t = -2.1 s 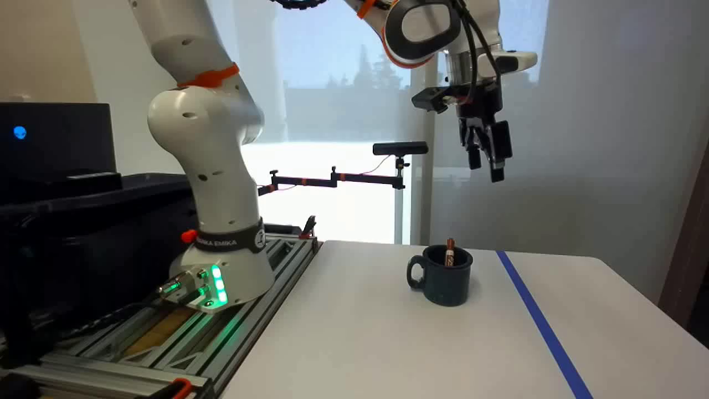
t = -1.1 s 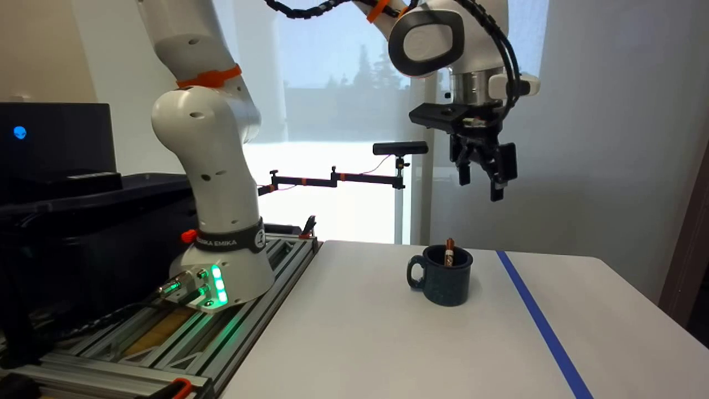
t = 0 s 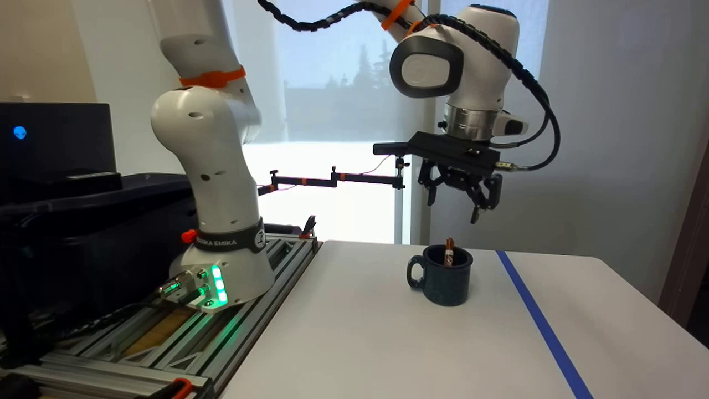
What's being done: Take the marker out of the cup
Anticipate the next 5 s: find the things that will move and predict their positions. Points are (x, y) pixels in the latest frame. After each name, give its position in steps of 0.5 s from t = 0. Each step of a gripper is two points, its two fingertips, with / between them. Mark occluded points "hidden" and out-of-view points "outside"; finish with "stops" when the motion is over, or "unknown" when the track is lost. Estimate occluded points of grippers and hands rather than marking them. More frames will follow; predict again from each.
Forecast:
gripper: (473, 222)/(432, 206) (463, 220)/(421, 211) (456, 233)/(414, 225) (453, 238)/(417, 231) (455, 239)/(429, 234) (453, 243)/(432, 239) (453, 249)/(434, 246) (452, 251)/(436, 249) (452, 252)/(437, 251) (450, 258)/(436, 256) (447, 259)/(439, 258)

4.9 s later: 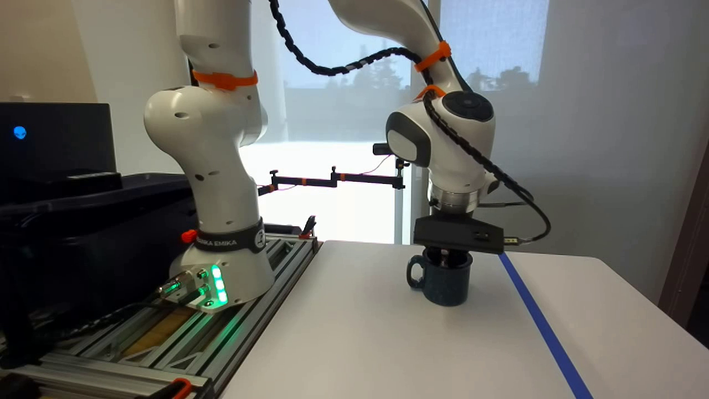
red-brown marker: (445, 267) (456, 248) (466, 230) (475, 222) (477, 255) (474, 285) (475, 320) (478, 328) (482, 330) (486, 333) (495, 336)
gripper: (447, 260)/(439, 258) (444, 251)/(435, 250) (455, 223)/(446, 223) (486, 211)/(476, 211) (488, 244)/(478, 241) (486, 275)/(476, 271) (487, 306)/(477, 301) (486, 318)/(476, 314) (486, 324)/(465, 315) (508, 306)/(460, 292) (508, 272)/(458, 258)

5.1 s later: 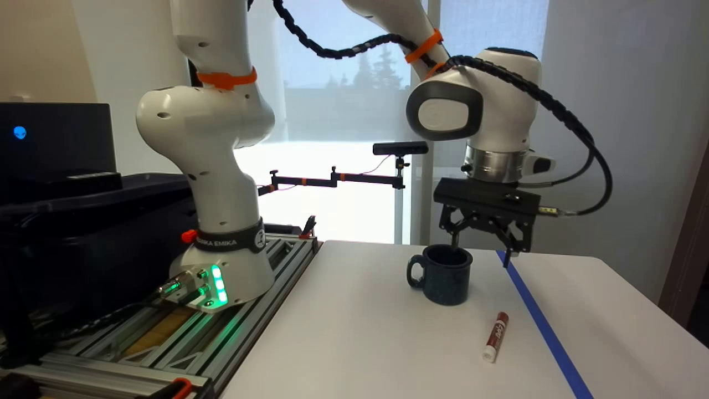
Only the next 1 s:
gripper: (505, 266)/(457, 252) (486, 238)/(448, 222) (468, 232)/(439, 213)

